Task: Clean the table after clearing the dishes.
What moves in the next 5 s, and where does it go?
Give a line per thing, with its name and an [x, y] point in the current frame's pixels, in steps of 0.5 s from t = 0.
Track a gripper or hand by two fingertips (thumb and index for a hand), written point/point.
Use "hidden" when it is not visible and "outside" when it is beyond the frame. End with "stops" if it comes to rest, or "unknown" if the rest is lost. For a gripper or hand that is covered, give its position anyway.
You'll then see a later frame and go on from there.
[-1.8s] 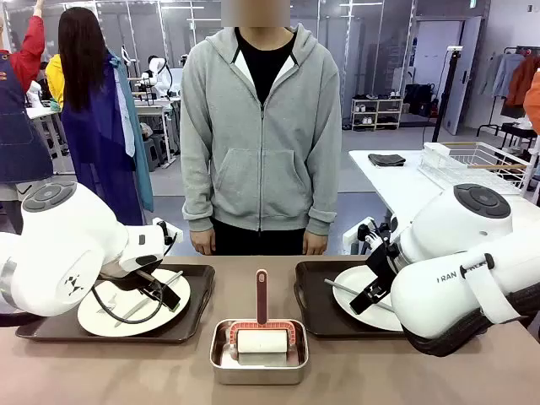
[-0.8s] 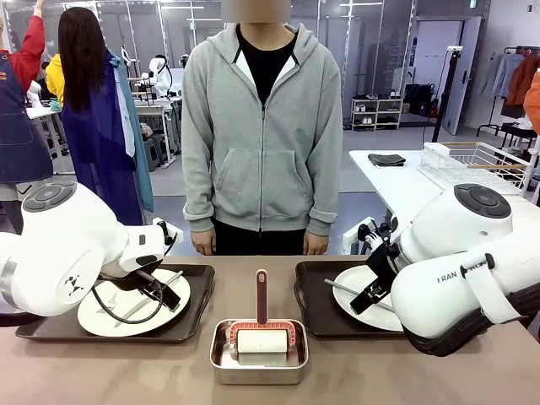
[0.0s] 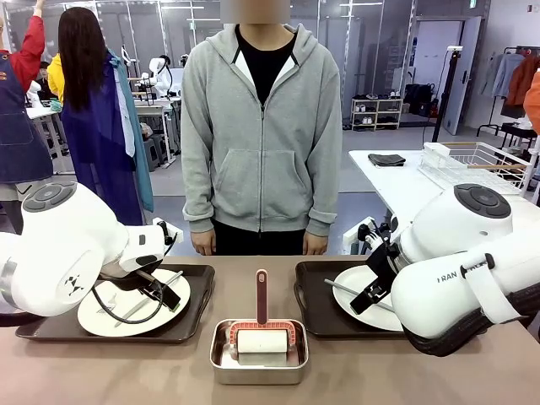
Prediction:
dark brown tray: [118, 303] [118, 303] [118, 303] [118, 303] [118, 303] [118, 303] [118, 303] [118, 303] [121, 299] [179, 257] [316, 208]
white plate: [134, 302] [134, 302] [134, 302] [134, 302] [134, 302] [134, 302] [134, 302] [134, 302] [137, 298] [188, 254] [315, 202]
silver fork: [118, 289] [118, 289] [118, 289] [118, 289] [118, 289] [118, 289] [118, 289] [118, 289] [121, 285] [167, 246] [300, 202]
silver knife: [148, 299] [148, 299] [148, 299] [148, 299] [148, 299] [148, 299] [148, 299] [148, 299] [150, 294] [199, 251] [317, 200]
hand on the left: [214, 251]/[209, 256] [215, 251]/[209, 256] [215, 251]/[209, 256] [215, 251]/[210, 256] [215, 251]/[210, 256] [213, 251]/[208, 256] [137, 242]/[127, 246] [67, 265]/[58, 275] [58, 276]/[50, 281] [104, 246]/[94, 250] [267, 211]/[265, 221]
hand on the right: [305, 251]/[310, 256] [305, 251]/[310, 256] [305, 251]/[310, 256] [305, 252]/[310, 256] [305, 252]/[310, 256] [304, 252]/[309, 256] [264, 237]/[268, 244] [218, 263]/[224, 277] [209, 274]/[217, 281] [240, 233]/[249, 239] [319, 183]/[326, 186]
robot's left gripper: [175, 308]/[148, 290] [187, 291]/[160, 278] [159, 235]/[151, 247] [76, 234]/[87, 263] outside outside outside stops
robot's right gripper: [383, 290]/[355, 309] [370, 283]/[343, 298] [373, 248]/[360, 234] [427, 268]/[421, 238] outside/[538, 255] outside stops

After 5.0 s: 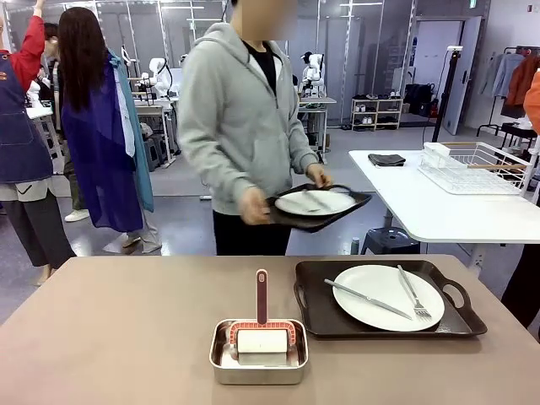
dark brown tray: [316, 208] [373, 185] [392, 185] [399, 181] [403, 178] stops
white plate: [315, 202] [370, 181] [387, 181] [395, 177] [400, 175] stops
silver fork: [300, 202] [364, 181] [385, 181] [394, 179] [399, 177] stops
silver knife: [317, 200] [369, 179] [386, 178] [394, 175] [399, 174] hidden hidden [404, 127] [400, 130] [395, 125] [395, 124]
dark gray cloth: [386, 159] [386, 159] [386, 159] [386, 159] [386, 159] [386, 159] [382, 158] [390, 141] [402, 134] [405, 126] [400, 132]
hand on the left: [267, 211]/[265, 221] [376, 196]/[372, 203] [408, 194]/[402, 201] [410, 189]/[406, 196] [413, 178]/[409, 185] [401, 171]/[402, 174] [391, 169]/[397, 168] [398, 143]/[401, 146] [397, 129]/[399, 135] [391, 125]/[394, 131] [393, 125]/[396, 132]
hand on the right: [319, 183]/[326, 186] [335, 163]/[340, 167] outside outside outside outside outside outside [402, 130]/[409, 135] [402, 121]/[410, 126] outside
robot's left gripper: outside outside outside [148, 146]/[121, 166] [232, 170]/[202, 171] [261, 234]/[242, 215] [259, 277]/[252, 254] [259, 278]/[252, 254] [259, 281]/[253, 257] [263, 286]/[260, 265] [265, 291]/[266, 276]

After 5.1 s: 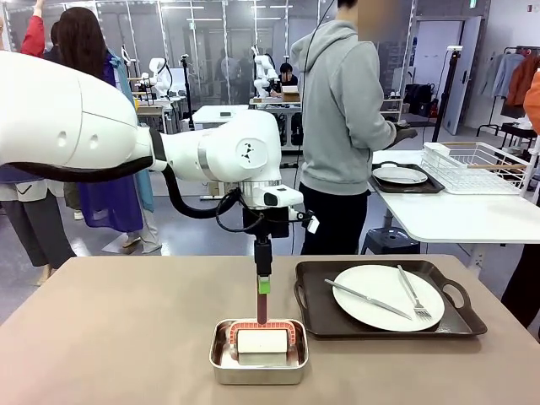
pink lint roller: [262, 326] [262, 326] [262, 326] [259, 320] [242, 292] [220, 284] [194, 291] [181, 294] [187, 298] [192, 304] [159, 307]
silver fork: [402, 177] [402, 177] [402, 177] [402, 177] [402, 177] [401, 164] [399, 142] [399, 121] [398, 119] [397, 125] [418, 128]
silver knife: [395, 125] [412, 123] [434, 141] [438, 149] stops
dark gray cloth: [399, 134] [390, 129] [379, 136] [370, 140] [382, 144] [392, 143] [399, 139] [402, 125] [400, 121] [398, 133] [383, 135]
hand on the left: [394, 126]/[397, 132] [413, 125]/[417, 132] [439, 135]/[439, 144] [444, 146]/[441, 153] [416, 166]/[419, 167] [403, 162]/[407, 162] [399, 140]/[402, 144] [398, 123]/[401, 129] [398, 121]/[401, 127] [394, 124]/[397, 130] [417, 127]/[418, 135]
robot's left gripper: [265, 294]/[266, 279] [265, 304]/[267, 291] [265, 306]/[265, 302] [264, 306]/[265, 303] [260, 276]/[256, 274] [180, 266]/[174, 269] [167, 275]/[161, 280] [169, 278]/[162, 282] [181, 281]/[175, 286] [180, 290]/[176, 295] [156, 298]/[153, 304]

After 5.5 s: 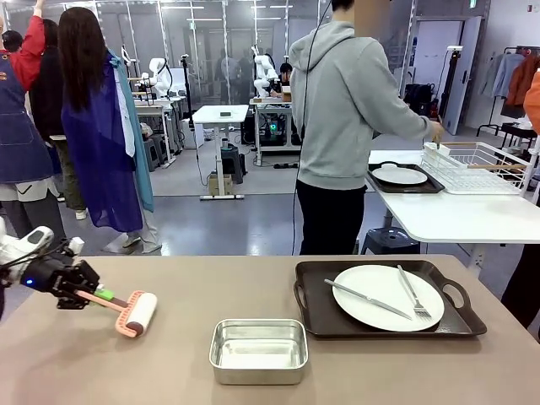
pink lint roller: [127, 311] [72, 314] [28, 319] [24, 311] [19, 304] [29, 283] [41, 260] [133, 216] [222, 258] [245, 288] [245, 287]
white plate: [400, 175] [400, 175] [399, 175] [402, 166] [404, 156] [414, 153] [426, 152] [477, 129] [484, 148] [491, 154] [491, 154]
silver fork: [440, 131] [445, 147] stops
dark gray cloth: [368, 136] hidden [385, 146] [391, 147] [398, 148] [395, 144] [391, 139] hidden [377, 147] hidden [385, 153]
hand on the left: [440, 129]/[440, 140] [418, 148]/[413, 156] [416, 175]/[411, 185] [409, 164]/[407, 173] [401, 152]/[403, 160] [409, 149]/[411, 158] [421, 149]/[421, 158] [476, 130]/[473, 142] [499, 127]/[497, 138] [506, 133]/[503, 143] [416, 186]/[410, 196]
robot's left gripper: [113, 300]/[110, 305] [56, 303]/[52, 308] [5, 304]/[0, 310] outside outside outside [10, 260]/[4, 264] [124, 195]/[121, 193] [220, 239]/[221, 235] [244, 266]/[246, 263] [244, 266]/[246, 262]

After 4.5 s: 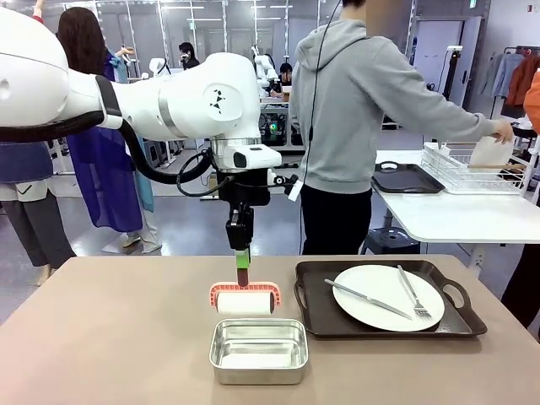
pink lint roller: [245, 288] [245, 287] [256, 305] [259, 318] [257, 324] [257, 327] stops
hand on the left: [506, 133]/[503, 143] [416, 186]/[410, 196] [378, 196]/[379, 203] [355, 202]/[361, 207] [336, 206]/[336, 211] [290, 214]/[286, 221] [243, 224]/[239, 230] outside [228, 219]/[224, 226] [190, 232]/[186, 240] [213, 235]/[209, 242]
hand on the right: outside outside outside outside outside [338, 202]/[341, 206] [330, 214]/[333, 219] [349, 215]/[350, 221] [327, 233]/[329, 239] [289, 240]/[290, 246] [292, 239]/[294, 245]
robot's left gripper: [244, 266]/[246, 263] [244, 266]/[246, 262] [264, 293]/[265, 290] [261, 297]/[262, 294] [260, 306]/[261, 300] [260, 299]/[264, 291] [259, 295]/[263, 285] [259, 297]/[264, 287] [259, 296]/[264, 287] [259, 296]/[264, 287] [228, 242]/[229, 242]

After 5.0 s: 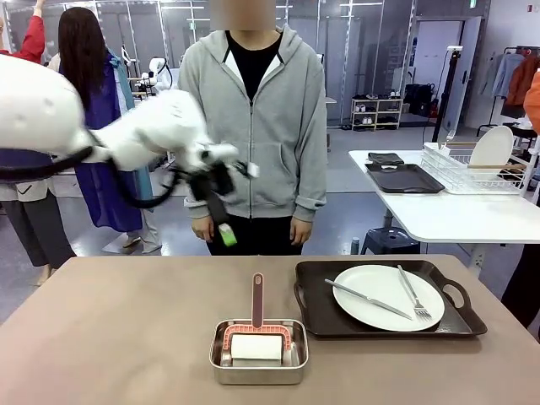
dark brown tray: [387, 300] [387, 300] [387, 300] [387, 300] [387, 300] [387, 300] [382, 295] [358, 274] [333, 252] [321, 228] [360, 197]
white plate: [389, 298] [389, 298] [389, 298] [389, 298] [389, 298] [389, 298] [384, 293] [361, 271] [337, 248] [326, 224] [363, 193]
silver fork: [413, 293] [413, 293] [413, 293] [413, 293] [413, 293] [413, 293] [408, 288] [382, 265] [355, 242] [334, 224] hidden
silver knife: [368, 299] [368, 299] [368, 299] [368, 299] [368, 299] [368, 299] [364, 294] [344, 273] [324, 252] [308, 235] hidden
hand on the left: [213, 235]/[209, 242] [216, 235]/[213, 242] [216, 236]/[213, 243] [214, 237]/[211, 244] [212, 238]/[208, 244] [234, 245]/[229, 250] [265, 251]/[258, 257] [263, 242]/[256, 253] [261, 233]/[255, 249] [260, 225]/[254, 246] outside
hand on the right: [292, 239]/[294, 245] [300, 241]/[302, 247] [301, 241]/[303, 247] [299, 240]/[301, 246] [296, 238]/[298, 245] [346, 236]/[352, 245] [409, 232]/[420, 243] [388, 223]/[398, 233] [366, 215]/[376, 223] [349, 208]/[359, 215] outside
robot's left gripper: [228, 242]/[229, 242] [108, 246]/[118, 251] outside outside outside stops
robot's right gripper: outside outside outside outside outside outside outside outside outside outside [424, 215]/[401, 195]

